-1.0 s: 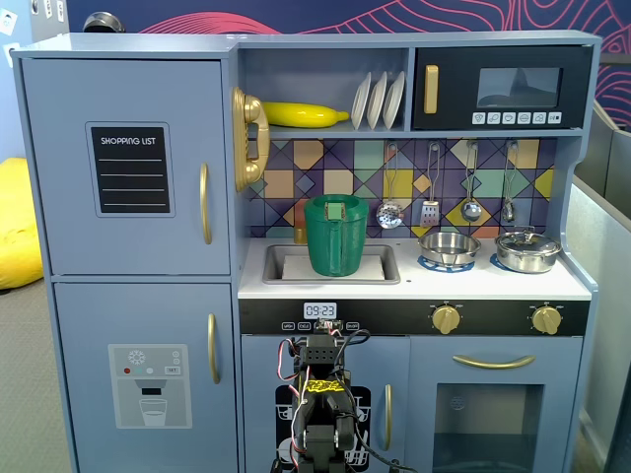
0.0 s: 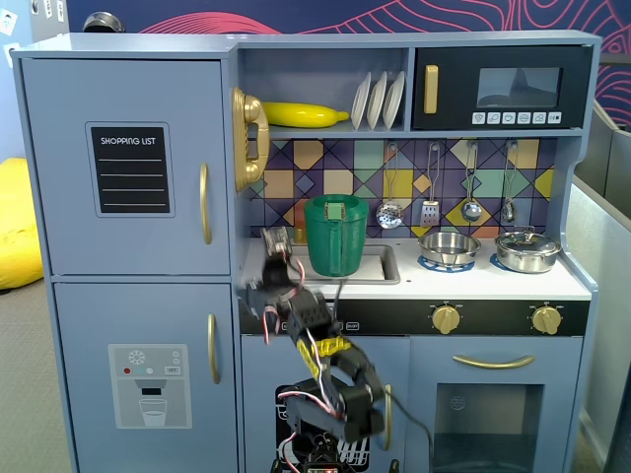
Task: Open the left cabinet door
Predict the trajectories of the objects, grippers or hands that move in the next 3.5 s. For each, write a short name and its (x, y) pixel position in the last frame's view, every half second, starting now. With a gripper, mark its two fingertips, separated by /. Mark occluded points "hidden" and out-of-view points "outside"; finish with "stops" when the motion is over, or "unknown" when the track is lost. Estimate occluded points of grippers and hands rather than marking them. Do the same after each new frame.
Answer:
blue door with shopping list: (131, 169) (130, 170) (128, 171) (115, 180) (113, 181) (110, 182) (95, 187) (79, 191)
gripper: (263, 294)/(256, 295) (226, 220)/(207, 224) (185, 206)/(167, 212) (170, 224)/(155, 231) (219, 235)/(208, 239) (222, 233)/(221, 233) (150, 248)/(149, 249) (199, 266)/(198, 266)

